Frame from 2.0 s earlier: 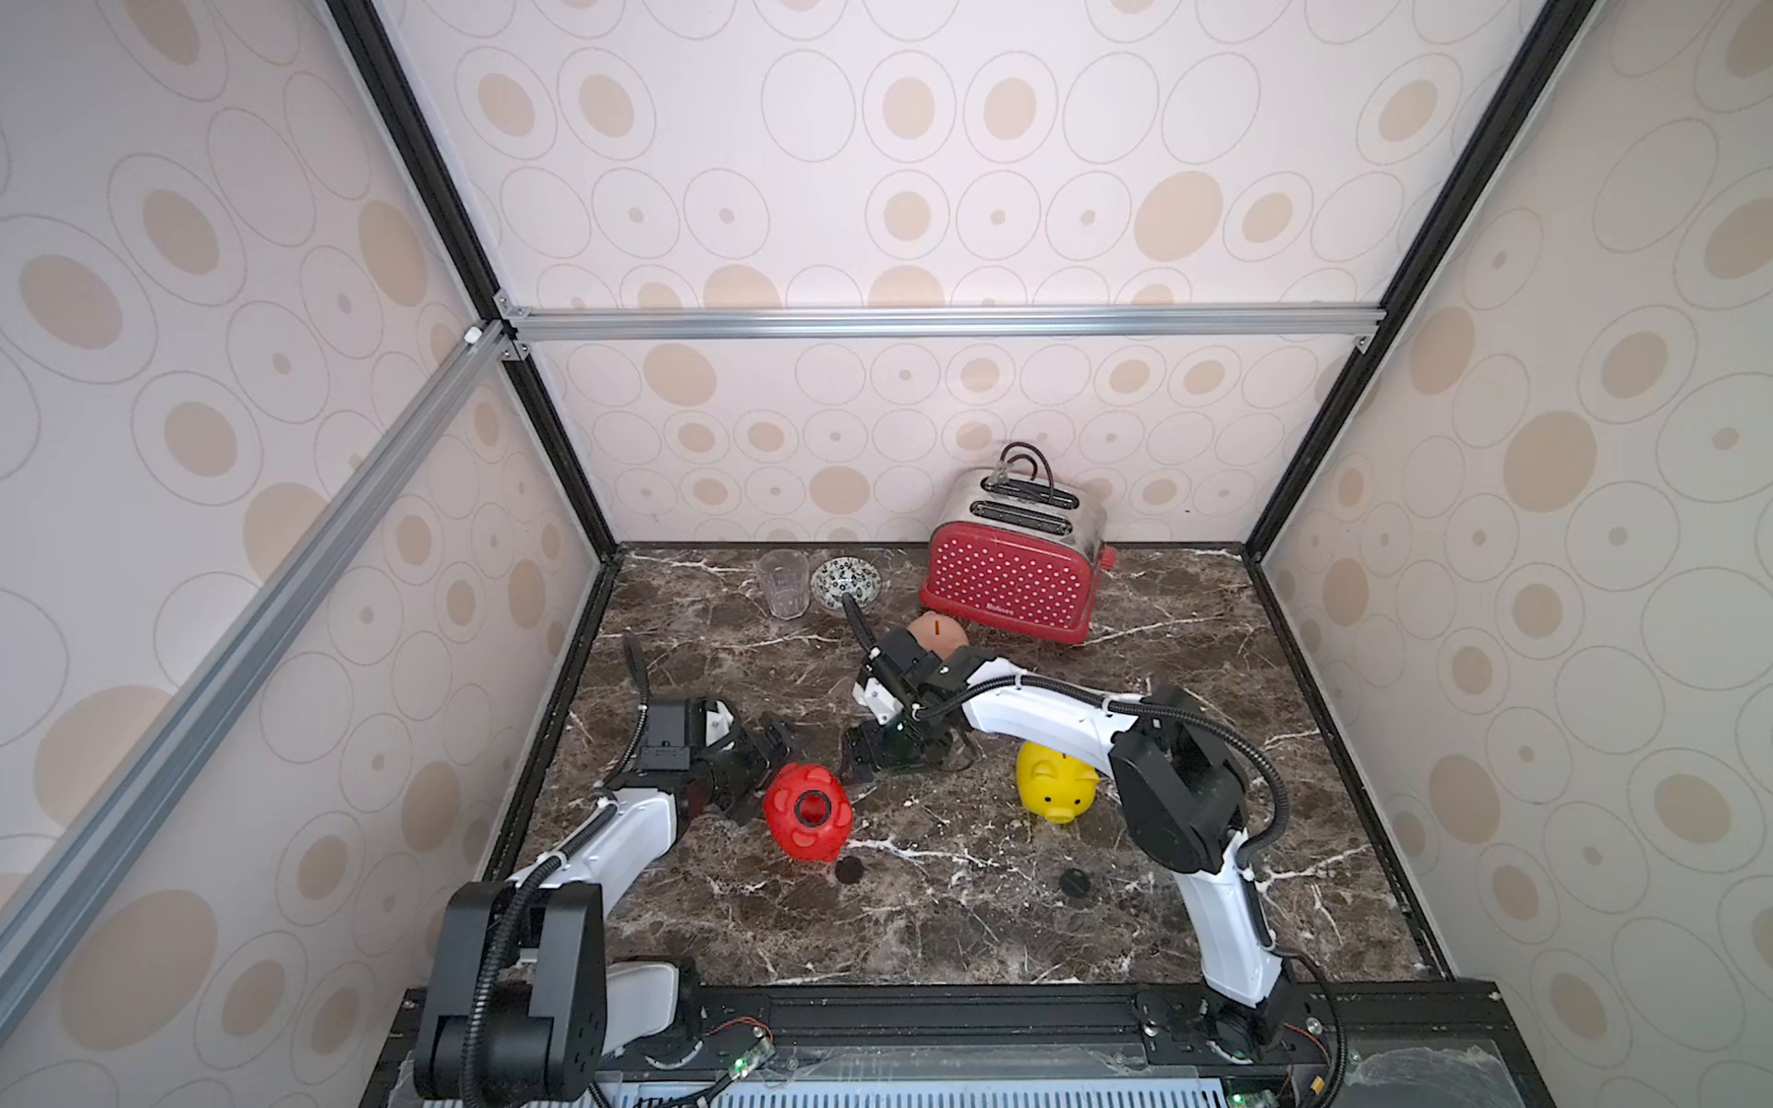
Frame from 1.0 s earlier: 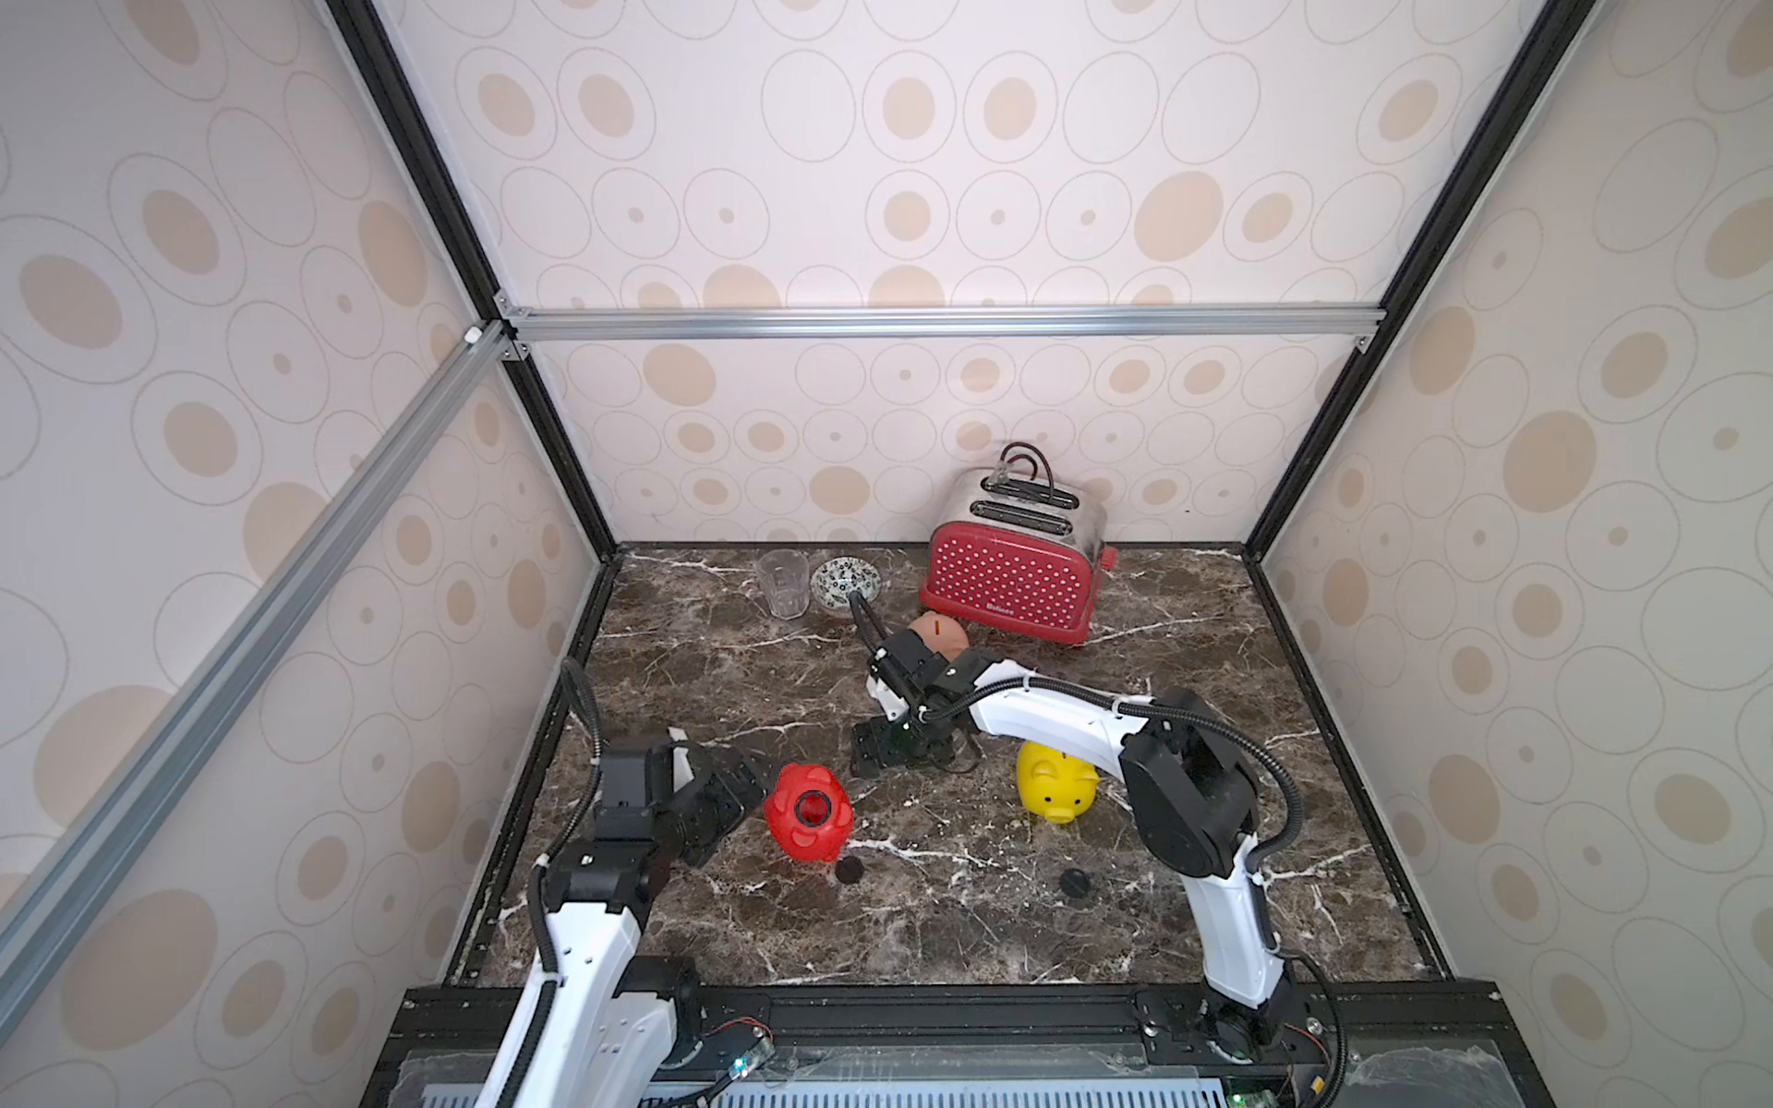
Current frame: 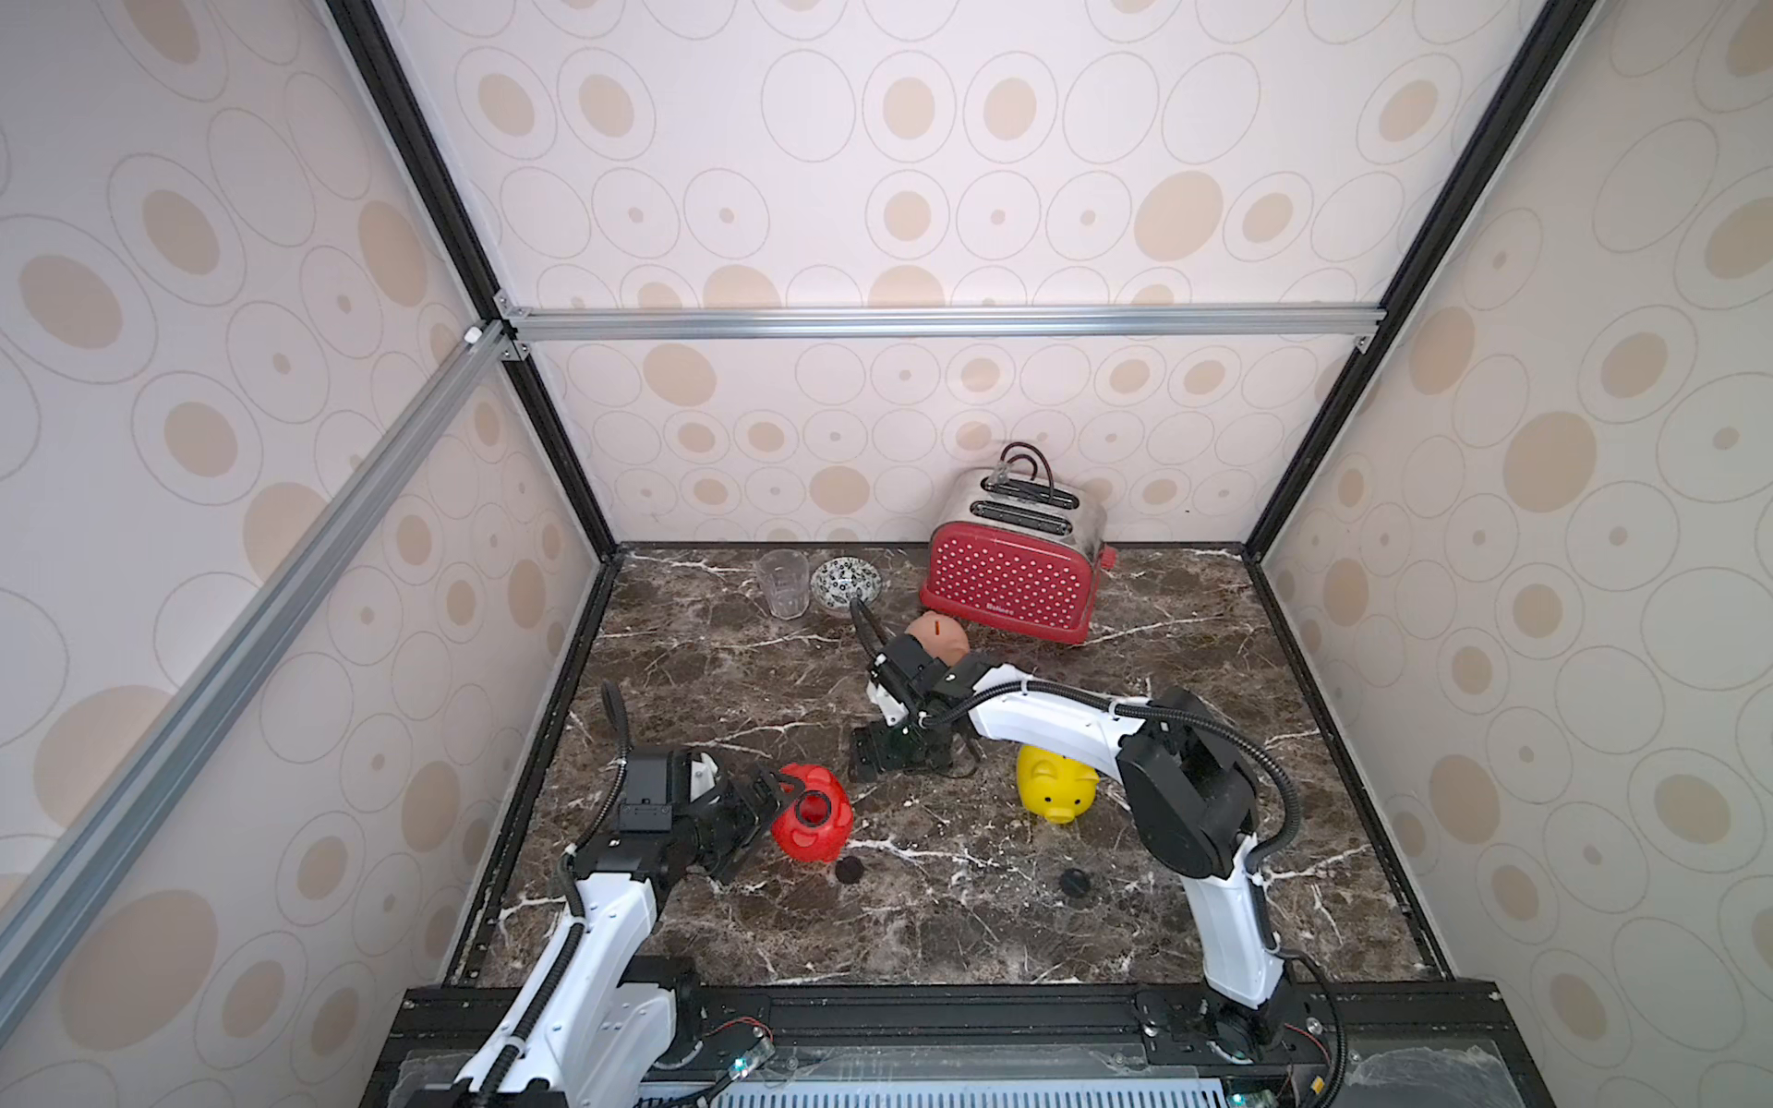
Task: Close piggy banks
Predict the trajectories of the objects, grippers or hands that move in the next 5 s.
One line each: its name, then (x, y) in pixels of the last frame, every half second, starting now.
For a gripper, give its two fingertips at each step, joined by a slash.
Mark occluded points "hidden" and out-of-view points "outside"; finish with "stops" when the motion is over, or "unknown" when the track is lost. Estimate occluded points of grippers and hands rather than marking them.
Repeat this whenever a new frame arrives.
robot's left gripper: (768, 838)/(803, 786) (774, 809)/(808, 761) (784, 783)/(816, 736) (792, 768)/(823, 722) (741, 710)/(779, 667) (657, 747)/(713, 701) (649, 755)/(707, 708) stops
robot's right gripper: (852, 777)/(903, 771) (855, 789)/(907, 783) (856, 789)/(907, 784) (861, 780)/(913, 775) (903, 794)/(939, 783) (869, 885)/(889, 867) (845, 873)/(862, 857) (834, 863)/(853, 847) (814, 848)/(833, 833) (810, 833)/(830, 819) (851, 855)/(867, 844)

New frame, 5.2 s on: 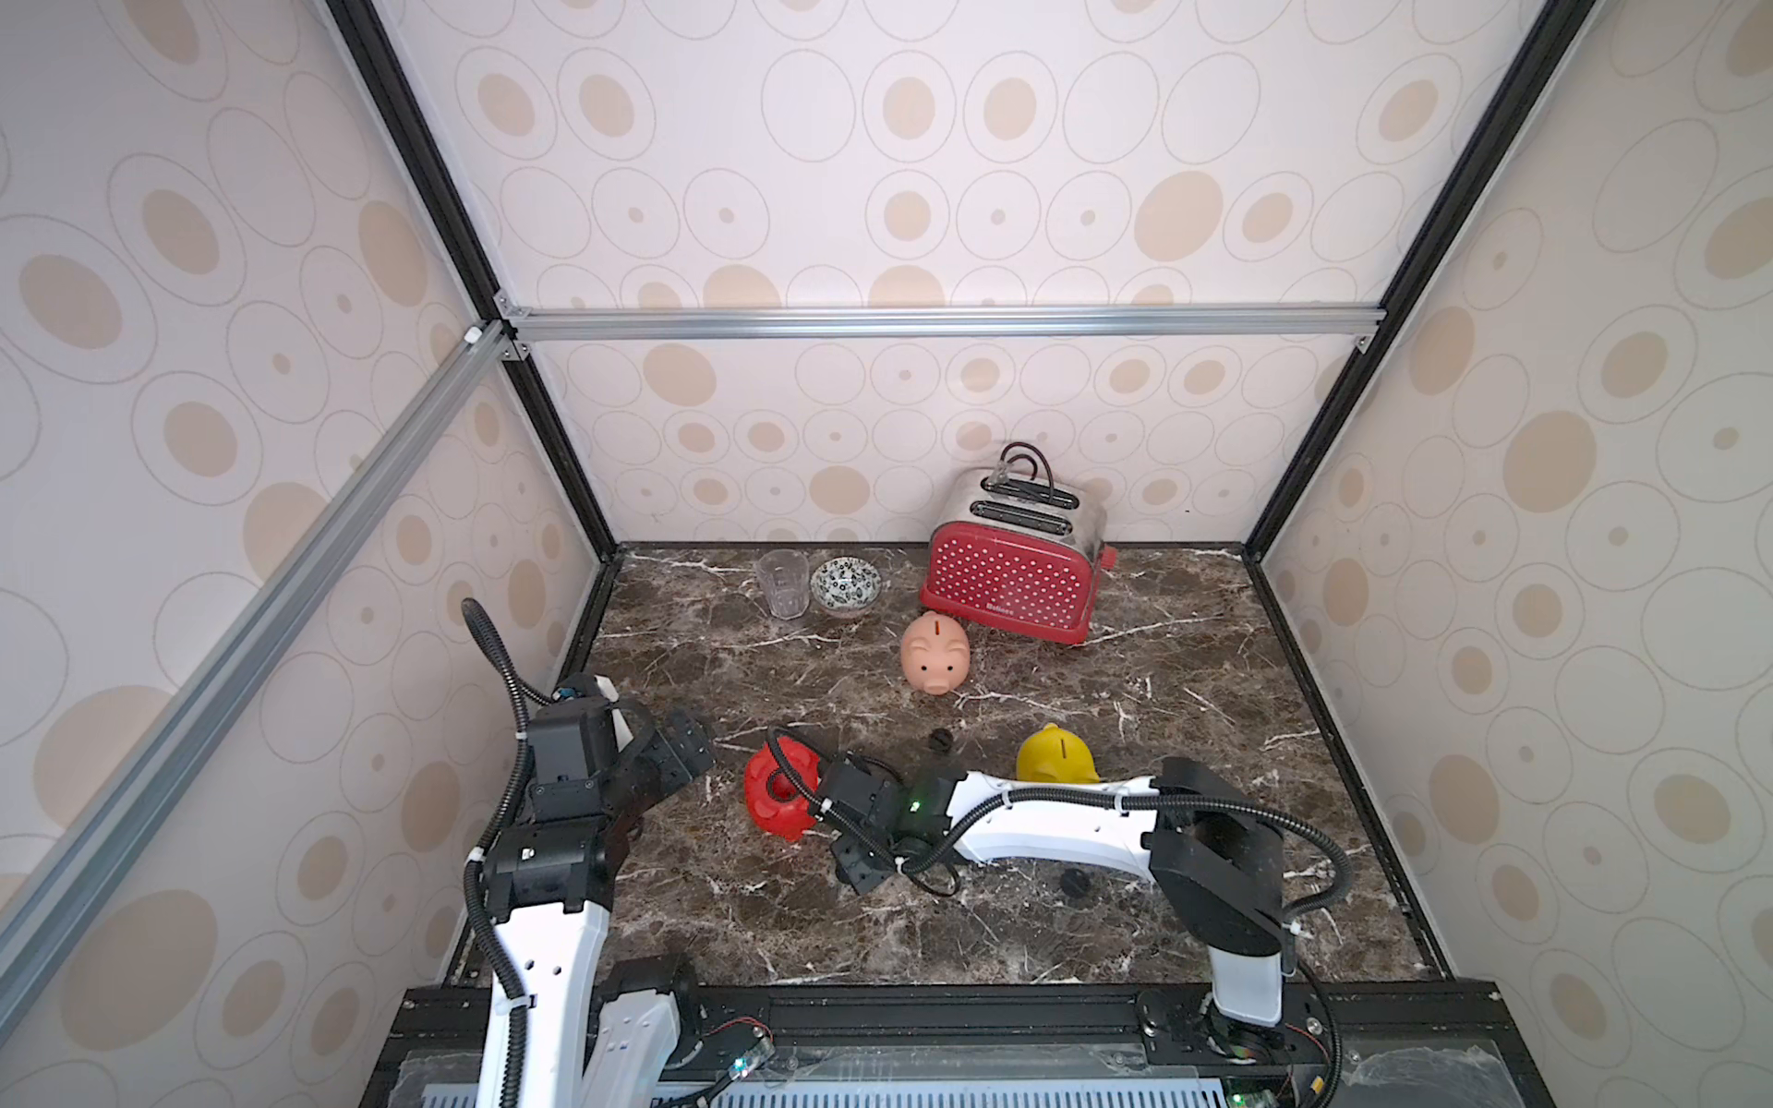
round black plug: hidden hidden hidden hidden (848, 870) (847, 871) (846, 872) (851, 872) (867, 870) (900, 873) hidden
robot's right gripper: (854, 859)/(867, 850) (845, 869)/(857, 860) (843, 869)/(855, 860) (843, 868)/(845, 866) (846, 867)/(860, 857) (858, 859)/(862, 858) (846, 868)/(848, 868) (845, 862)/(847, 862) (869, 869)/(871, 868) (897, 865)/(909, 862) (894, 857)/(903, 854)

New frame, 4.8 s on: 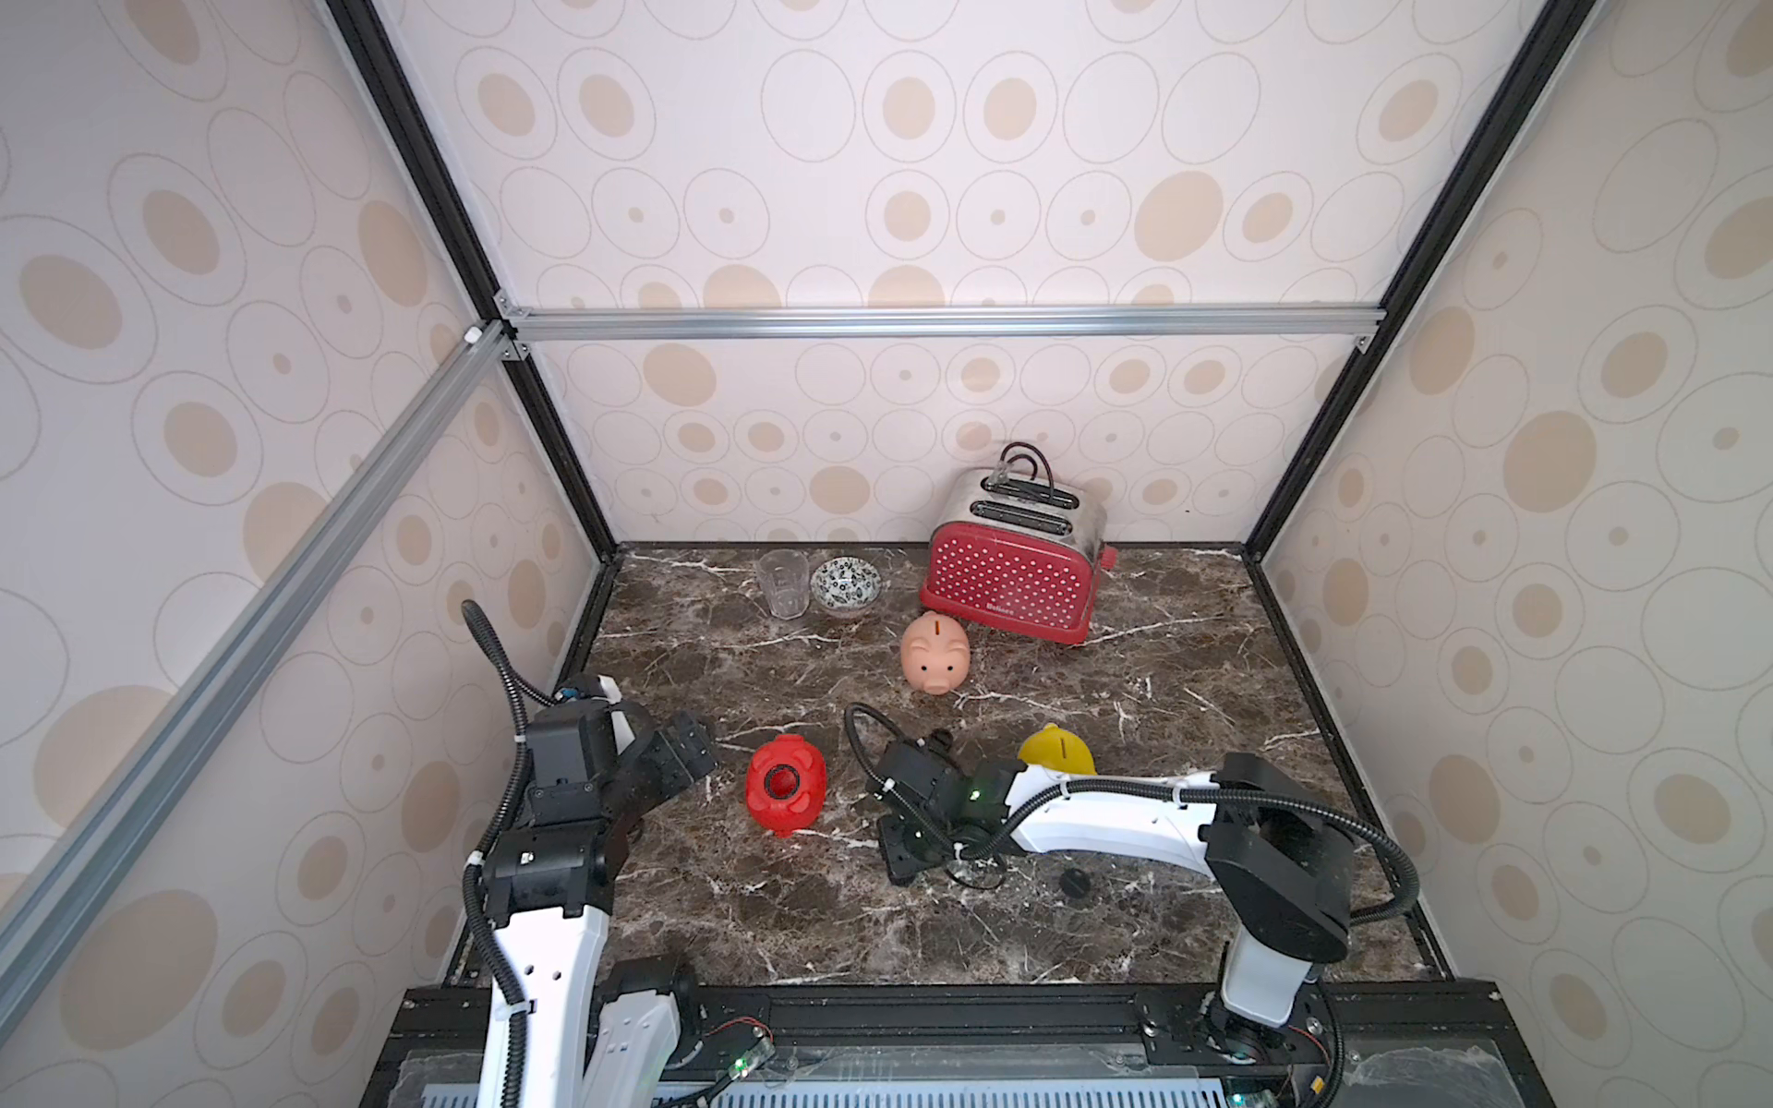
robot's left gripper: (647, 765)/(711, 724) (648, 765)/(711, 724) (648, 765)/(711, 724) (648, 765)/(711, 724) (650, 765)/(712, 724) (684, 776)/(734, 731) (693, 768)/(737, 722) (699, 772)/(739, 725) (702, 775)/(741, 728) stops
robot's right gripper: (890, 852)/(900, 850) (898, 869)/(907, 866) (892, 869)/(901, 865) (899, 873)/(906, 870) (904, 868)/(904, 868) (923, 851)/(923, 851) (916, 816)/(916, 816) (837, 781)/(837, 781) (789, 778)/(789, 778) stops

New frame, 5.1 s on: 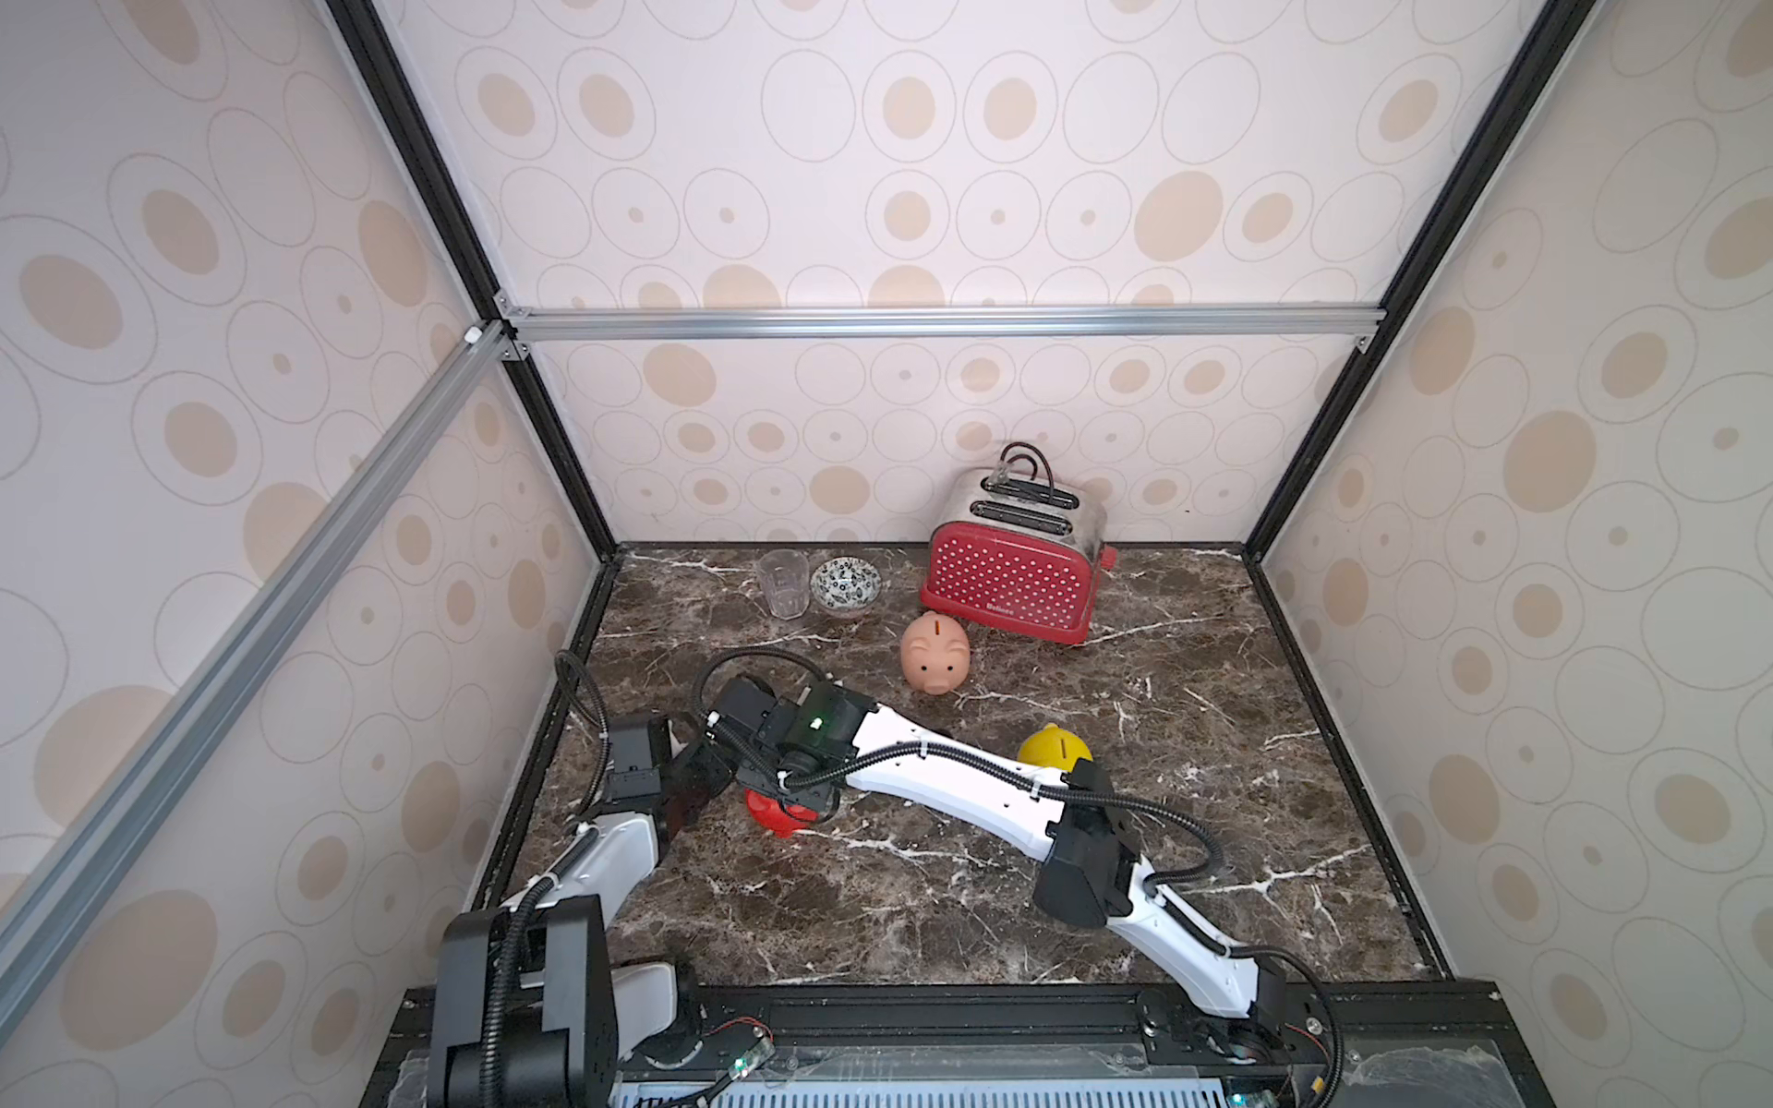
robot's left gripper: (713, 784)/(750, 736) (712, 785)/(750, 737) (713, 787)/(751, 740) (714, 783)/(751, 737) (720, 779)/(756, 734) (734, 774)/(766, 732) (746, 773)/(774, 729) (750, 752)/(771, 713) (757, 753)/(778, 720) (778, 763)/(799, 732) (781, 758)/(801, 730)

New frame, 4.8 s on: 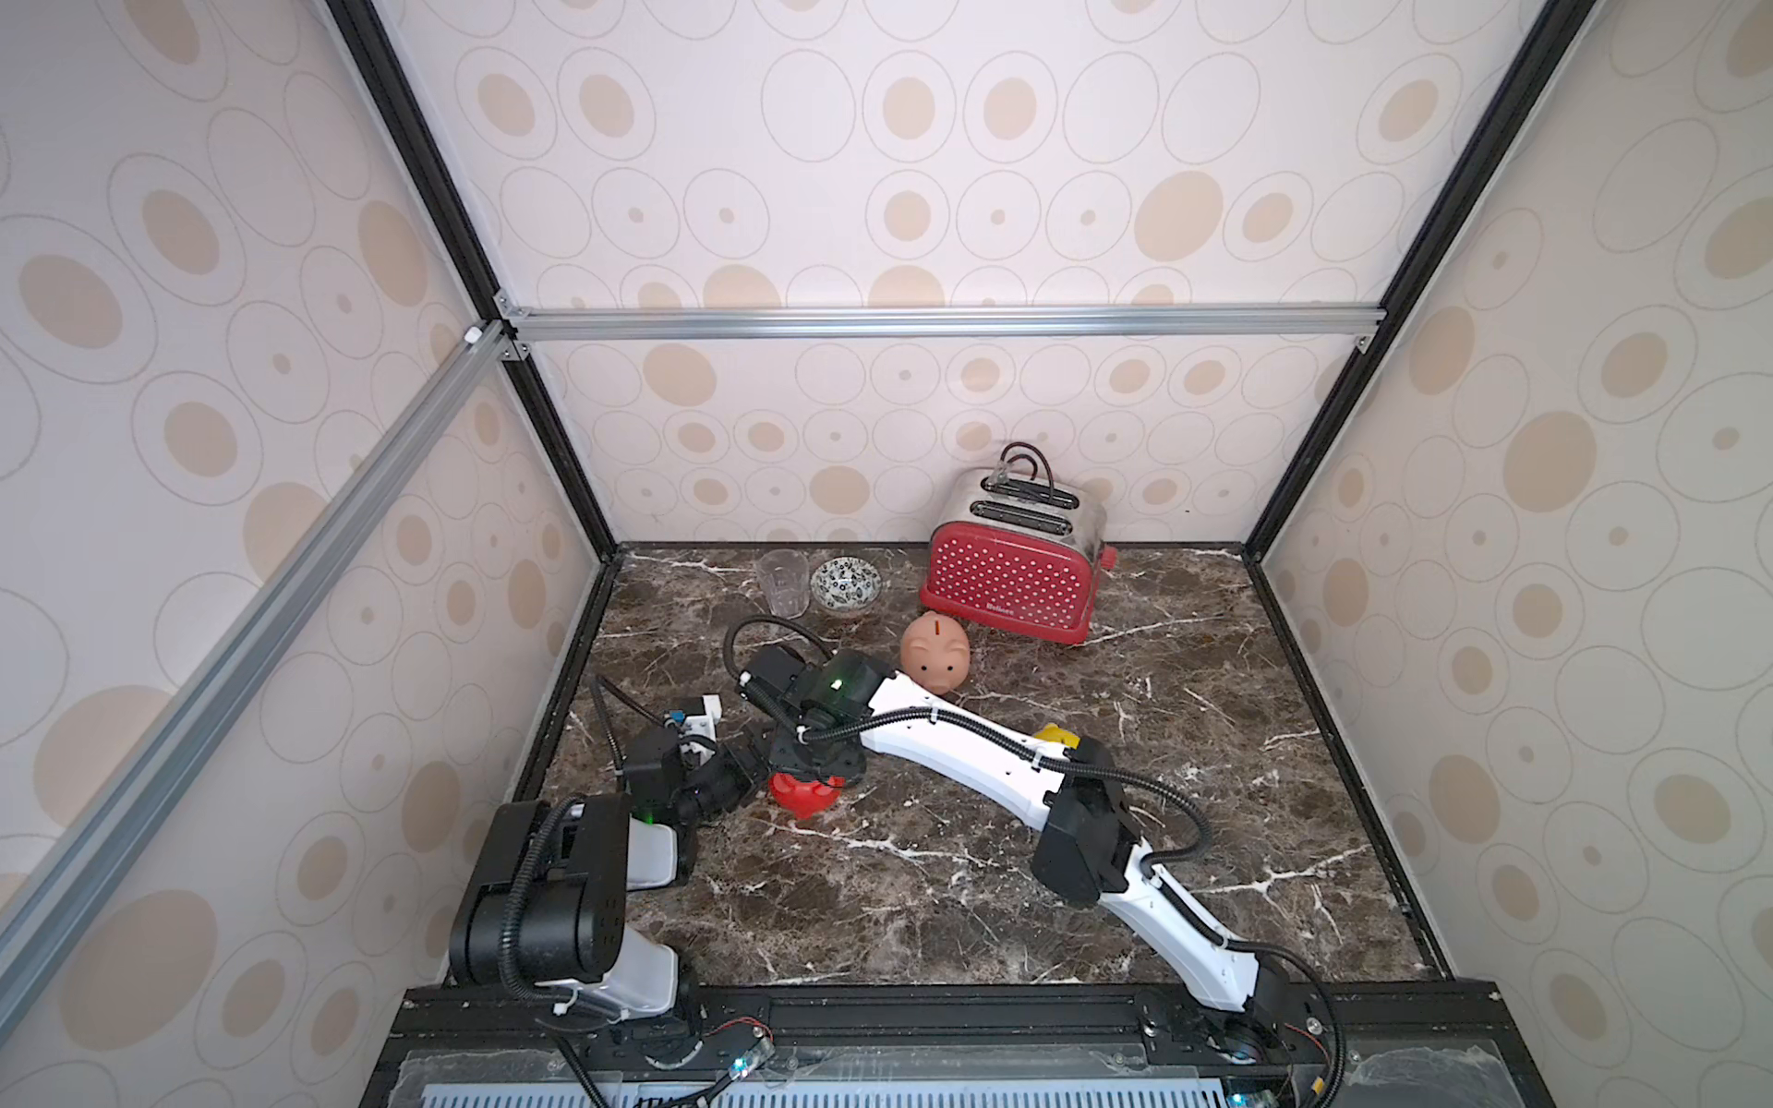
robot's left gripper: (781, 758)/(801, 730) (783, 760)/(803, 732) (785, 759)/(804, 732) (785, 759)/(805, 732) (786, 759)/(805, 732) (785, 760)/(805, 732) (786, 764)/(807, 734) (771, 762)/(797, 730) (727, 725)/(763, 693) (736, 728)/(775, 693) (825, 669)/(873, 645)
robot's right gripper: (808, 765)/(808, 765) (814, 762)/(814, 762) (816, 763)/(816, 763) (813, 765)/(813, 765) (812, 765)/(812, 765) (812, 765)/(812, 765) (808, 757)/(818, 764) (811, 754)/(824, 762) (845, 756)/(877, 768) (949, 747)/(1009, 754) (957, 670)/(1006, 690)

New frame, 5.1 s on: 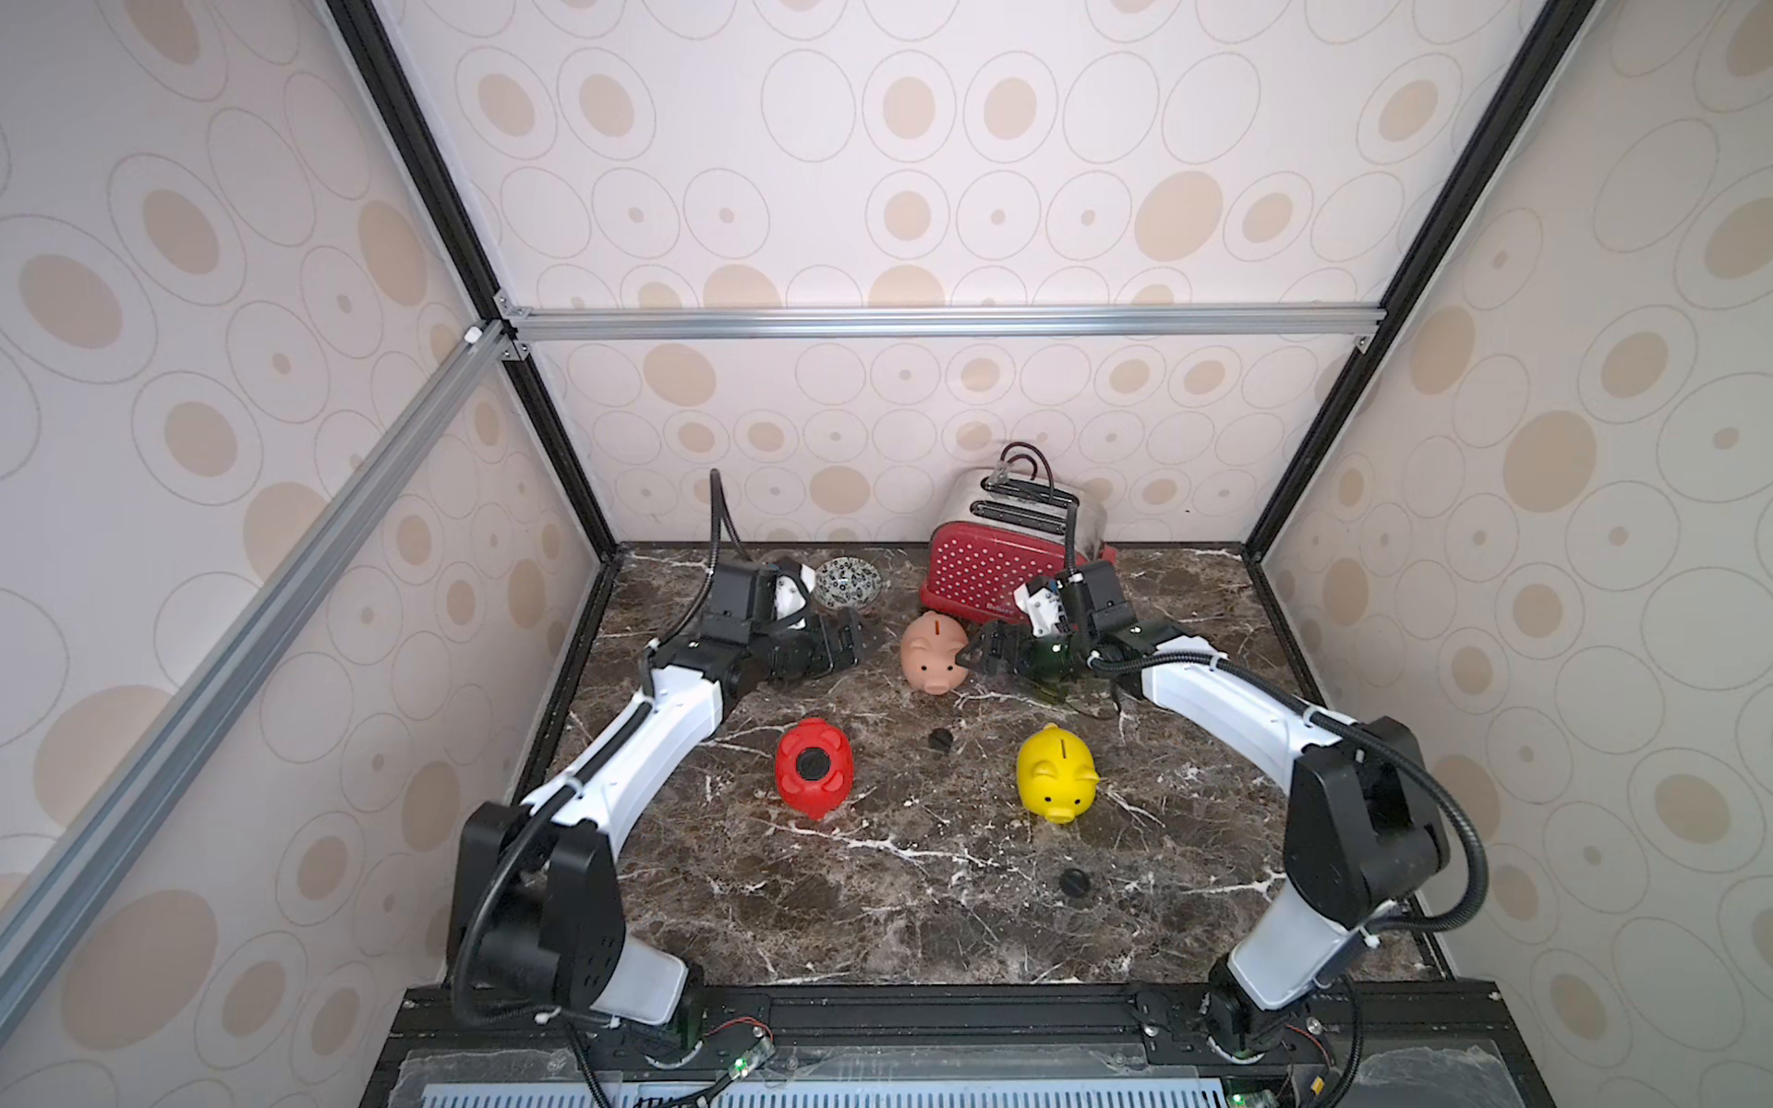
robot's left gripper: (833, 660)/(881, 637) (869, 644)/(915, 623) (888, 644)/(929, 625) (894, 654)/(934, 635) (886, 682)/(929, 660) (891, 648)/(936, 630) (894, 658)/(939, 639) stops
robot's right gripper: (958, 660)/(1003, 682) (944, 632)/(983, 650) (943, 631)/(972, 643) (935, 643)/(964, 657) (928, 671)/(965, 692) (939, 647)/(973, 675) (930, 652)/(957, 683) stops

